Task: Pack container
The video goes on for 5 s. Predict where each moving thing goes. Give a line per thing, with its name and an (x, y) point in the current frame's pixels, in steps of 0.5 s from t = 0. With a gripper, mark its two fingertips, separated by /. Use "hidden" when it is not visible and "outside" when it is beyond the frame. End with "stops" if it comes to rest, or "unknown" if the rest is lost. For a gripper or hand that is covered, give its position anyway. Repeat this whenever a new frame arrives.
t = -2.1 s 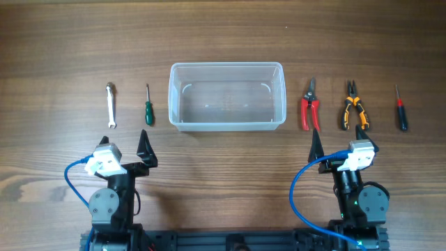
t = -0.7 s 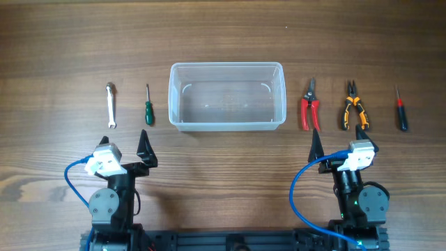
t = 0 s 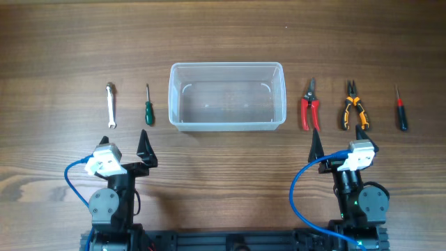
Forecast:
robot's right gripper: (316, 129)/(355, 126) (314, 130)/(352, 127) (349, 115)/(394, 120) (420, 92)/outside outside (418, 94)/outside (384, 88)/(416, 84) (384, 91)/(416, 87) (394, 91)/(429, 89) (395, 98)/(430, 100) (387, 109)/(419, 111)

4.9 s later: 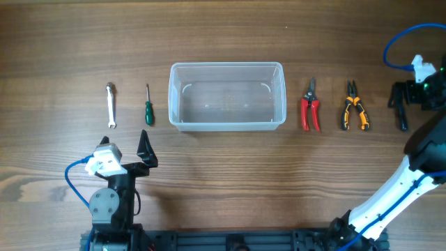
red and black screwdriver: (401, 110) (401, 110) (401, 110) (401, 110) (401, 110) (401, 110) (401, 110) (400, 109) (404, 92) (313, 60) (261, 61)
robot's right gripper: (390, 106)/(422, 107) (384, 112)/(415, 114) (384, 113)/(415, 114) (381, 112)/(412, 111) (379, 113)/(410, 113) (388, 113)/(408, 113) (394, 113)/(403, 113) (397, 113)/(401, 114) (402, 94)/(405, 94) (316, 41)/(319, 38) (241, 72)/(243, 68)

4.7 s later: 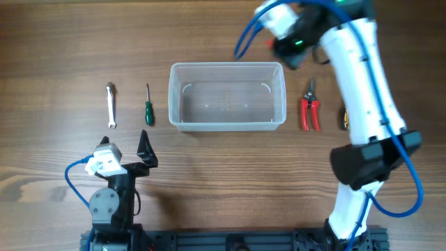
red and black screwdriver: (277, 47) (251, 71) (235, 90) (235, 100) (236, 105) stops
robot's right gripper: (272, 55)/(274, 51) (237, 80)/(239, 76) (236, 91)/(237, 87) (237, 101)/(239, 96) (231, 107)/(247, 81) (294, 48)/(331, 28) (364, 66)/(414, 59) (373, 87)/(412, 82) (350, 116)/(382, 113) (358, 120)/(389, 117) (358, 116)/(388, 112)

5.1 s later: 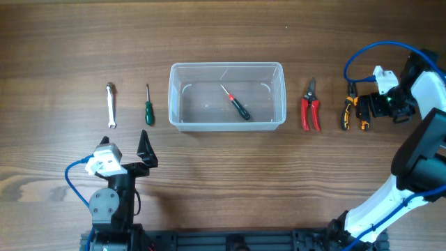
robot's right gripper: (358, 116)/(388, 111) (355, 113)/(386, 108) (355, 114)/(385, 109) (353, 117)/(382, 112) (352, 117)/(382, 113) (353, 118)/(383, 112) (352, 118)/(382, 112) (352, 118)/(382, 112) (351, 119)/(381, 113) (356, 115)/(375, 111) (359, 112)/(369, 110)

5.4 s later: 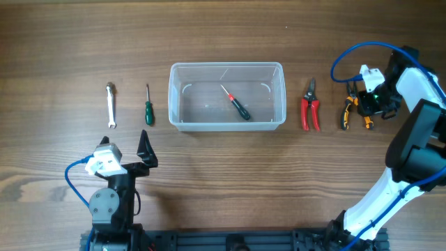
orange and black pliers: (355, 107) (357, 104) (360, 93) (358, 65) (291, 69) (237, 75) (228, 90) (224, 98) (224, 102) stops
robot's right gripper: (360, 112)/(368, 110) (361, 110)/(366, 109) (369, 98)/(372, 97) (366, 50)/(369, 49) (265, 56)/(266, 53) (246, 72)/(247, 69) (231, 83)/(231, 80) (228, 92)/(229, 89) (228, 95)/(229, 88) (231, 95)/(241, 66) (297, 56)/(334, 31)

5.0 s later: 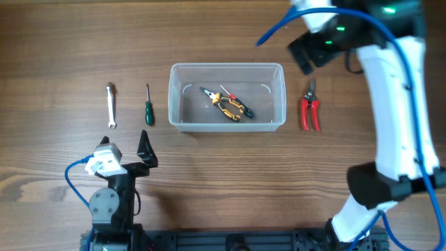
robot's right gripper: (297, 56)/(334, 31) (328, 74)/(373, 61) (324, 95)/(361, 89) (312, 106)/(345, 101) (312, 111)/(344, 108) (320, 110)/(352, 108) (317, 113)/(348, 112) (314, 111)/(345, 110) (313, 114)/(343, 113) (307, 117)/(337, 114) (312, 115)/(333, 113)

